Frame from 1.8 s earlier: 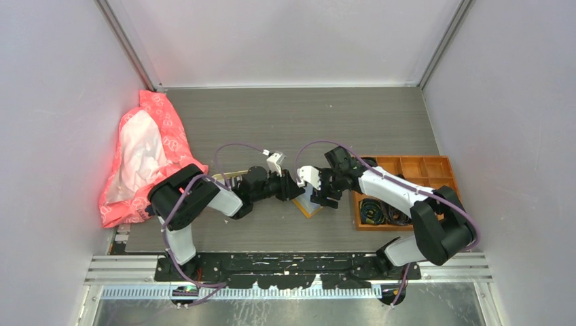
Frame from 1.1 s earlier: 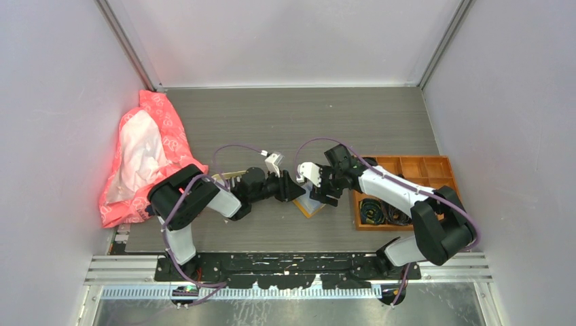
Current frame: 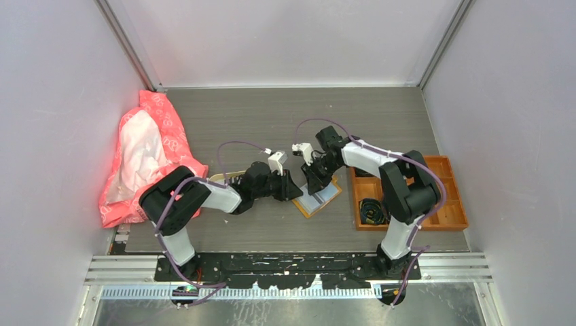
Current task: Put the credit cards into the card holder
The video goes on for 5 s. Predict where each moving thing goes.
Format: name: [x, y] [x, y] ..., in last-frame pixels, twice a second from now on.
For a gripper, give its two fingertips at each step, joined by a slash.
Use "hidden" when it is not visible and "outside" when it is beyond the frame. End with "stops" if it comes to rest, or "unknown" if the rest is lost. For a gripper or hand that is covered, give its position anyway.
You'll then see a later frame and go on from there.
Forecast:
robot's left gripper: [299, 191]/[302, 192] [281, 181]/[289, 184] [236, 180]/[253, 179] [221, 187]/[237, 182] [231, 190]/[243, 185] [232, 190]/[244, 185] [241, 185]/[249, 181] [246, 185]/[254, 180] [245, 187]/[253, 181] [241, 189]/[249, 184] [238, 188]/[243, 185]
robot's right gripper: [309, 193]/[310, 192] [308, 195]/[310, 193] [297, 169]/[305, 158] [305, 173]/[312, 166] [304, 175]/[311, 168] stops

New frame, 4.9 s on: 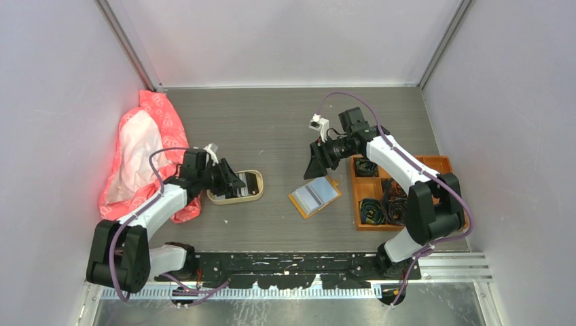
black credit card: [249, 185] [249, 185] [242, 184] [227, 183] [242, 178] [281, 171] [297, 168] [307, 165] [322, 164] [321, 167] [321, 170]
robot's left gripper: [238, 188]/[244, 184] [235, 189]/[238, 187] [233, 190]/[233, 189] [225, 190]/[225, 189] [242, 179]/[243, 179] [282, 175]/[282, 175] [292, 173]/[293, 173] [273, 175]/[280, 177] [320, 217]/[322, 220] [316, 216]/[318, 220] [294, 200]/[298, 203]
robot's right gripper: [305, 177]/[311, 170] [305, 177]/[311, 171] [305, 177]/[311, 171] [305, 178]/[311, 171] [307, 178]/[313, 167] [296, 169]/[299, 165] [294, 161]/[294, 160] [310, 157]/[310, 157] [323, 157]/[323, 157] [323, 160]/[323, 160] [323, 174]/[323, 174]

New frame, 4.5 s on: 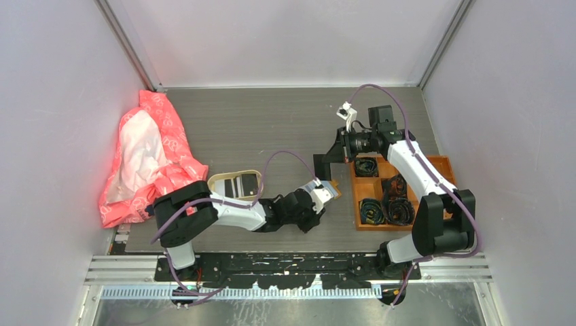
orange card holder: [315, 195] [314, 191] [312, 187] stops
robot's left gripper: [316, 218]/[319, 221] [295, 199]/[300, 202] [278, 178]/[291, 184] [287, 178]/[301, 182] [290, 180]/[299, 181] stops
robot's right gripper: [323, 160]/[323, 160] [323, 171]/[323, 171] [324, 171]/[324, 171] [325, 170]/[325, 170] [325, 172]/[325, 172] [326, 172]/[326, 172] [326, 167]/[326, 167] [323, 172]/[323, 172] [324, 167]/[324, 167] [322, 172]/[322, 172] [323, 166]/[323, 166]

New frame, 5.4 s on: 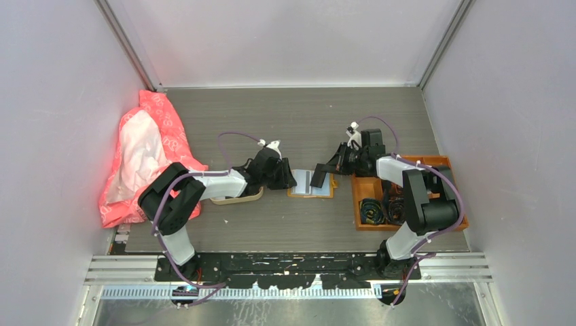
black credit card: [319, 176] [317, 178] [315, 180] [314, 181] [313, 182] [311, 182] [310, 182] [307, 182] [306, 183] hidden hidden
robot's left gripper: [288, 184]/[296, 184] [288, 185]/[296, 184] [288, 185]/[296, 185] [288, 186]/[296, 185] [289, 185]/[297, 185] [289, 185]/[297, 185] [289, 185]/[297, 185] [289, 185]/[298, 185] [285, 183]/[295, 184] [319, 192]/[322, 192] [320, 190]/[323, 191]
robot's right gripper: [323, 169]/[323, 169] [321, 172]/[321, 172] [319, 176]/[319, 176] [317, 175]/[317, 175] [317, 177]/[317, 177] [313, 177]/[313, 177] [312, 176]/[313, 177] [308, 176]/[309, 177] stops

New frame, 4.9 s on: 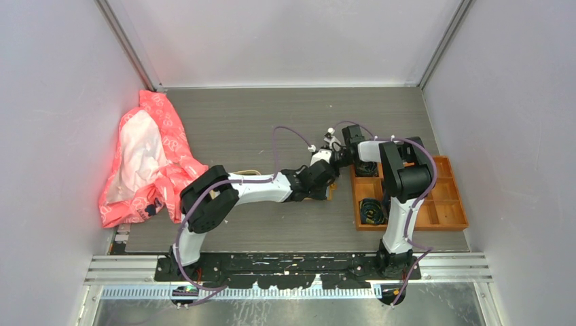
robot's left gripper: [321, 191]/[325, 192] [311, 186]/[316, 187] [313, 182]/[317, 183] [288, 170]/[293, 171] [287, 177]/[290, 177] [288, 179]/[290, 179] [289, 183]/[291, 183] [285, 181]/[288, 182] [277, 174]/[283, 173] [281, 177]/[288, 176] [286, 179]/[293, 177]
robot's right gripper: [307, 178]/[310, 179] [307, 177]/[311, 180] [310, 176]/[314, 178] [312, 176]/[317, 178] [316, 179]/[320, 179] [318, 185]/[319, 185] [310, 179]/[311, 179] [314, 175]/[314, 175] [311, 181]/[311, 181] stops

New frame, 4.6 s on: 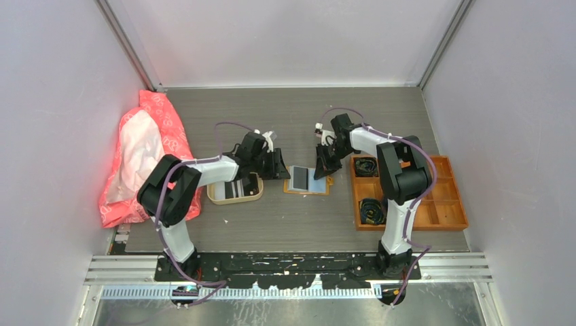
orange card holder: [307, 180] [310, 181] [315, 182] [321, 180] stops
robot's left gripper: [282, 177]/[289, 176] [288, 179]/[294, 177] [299, 171]/[304, 169] [312, 179]/[315, 177] [313, 179]/[317, 177] [313, 177]/[316, 176] [309, 179]/[313, 179] [307, 162]/[313, 165] [311, 161]/[317, 163] [315, 167]/[317, 168] [305, 185]/[306, 186]
robot's right gripper: [315, 178]/[315, 178] [312, 181]/[312, 181] [313, 183]/[314, 183] [313, 182]/[314, 182] [324, 169]/[326, 168] [323, 155]/[342, 141] [322, 179]/[323, 178] [328, 181]/[329, 181] [330, 182]/[331, 182] [330, 183]/[331, 183] [327, 185]/[328, 185]

